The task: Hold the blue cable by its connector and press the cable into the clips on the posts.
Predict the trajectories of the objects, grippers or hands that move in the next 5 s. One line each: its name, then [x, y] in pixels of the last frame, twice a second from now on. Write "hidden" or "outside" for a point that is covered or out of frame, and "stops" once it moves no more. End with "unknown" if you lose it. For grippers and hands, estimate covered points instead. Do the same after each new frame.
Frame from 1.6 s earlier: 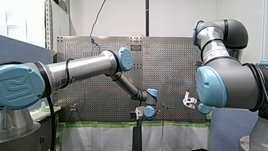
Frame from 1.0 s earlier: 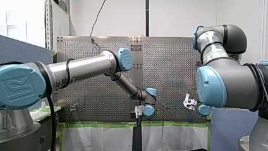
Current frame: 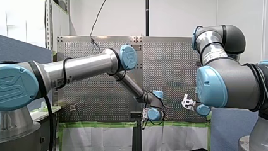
robot's left gripper: [162, 115] [163, 105] [164, 107] [166, 108] [165, 110] [165, 110] [165, 110] [165, 110] [165, 109] [164, 110] [167, 104]

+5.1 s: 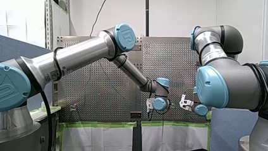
robot's left gripper: [167, 102] [165, 93] [163, 84] [160, 76] [152, 70] [144, 63] [142, 55] [135, 56] [126, 71] [120, 81] [114, 89]
robot's right gripper: [189, 104] [188, 104] [187, 104] [187, 104] [186, 104] [186, 104] [185, 104] [184, 104] [184, 104] [186, 101] [185, 93]

